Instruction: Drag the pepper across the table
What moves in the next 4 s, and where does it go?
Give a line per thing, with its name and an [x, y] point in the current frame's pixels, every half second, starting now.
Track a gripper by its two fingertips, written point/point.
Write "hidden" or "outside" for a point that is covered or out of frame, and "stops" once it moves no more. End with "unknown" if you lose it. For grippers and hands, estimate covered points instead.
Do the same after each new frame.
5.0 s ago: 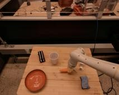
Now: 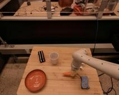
orange pepper: [69, 74] [69, 74] [69, 75] [69, 76] [68, 77] [69, 79] [70, 80] [72, 82] [73, 84]
blue sponge: [85, 82] [85, 82] [85, 82] [85, 82] [85, 82] [85, 83] [86, 83] [87, 83] [88, 84]
robot gripper: [73, 77]/[73, 73] [72, 76]/[73, 73] [72, 77]/[73, 73] [72, 78]/[73, 75] [72, 80]/[73, 76] [72, 81]/[73, 78] [74, 83]/[74, 79] [76, 85]/[77, 81] [78, 87]/[78, 83]

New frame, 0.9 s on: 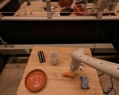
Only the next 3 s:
orange pepper: [69, 74] [69, 76] [68, 77] [69, 78] [70, 80] [71, 82] [73, 84]
blue sponge: [85, 82] [85, 82] [85, 82] [85, 83] [86, 83] [86, 83] [88, 84]
robot gripper: [72, 77]/[73, 73] [72, 78]/[73, 75] [72, 79]/[73, 76] [72, 81]/[73, 77] [73, 82]/[74, 79] [75, 84]/[76, 81] [77, 87]/[78, 83]

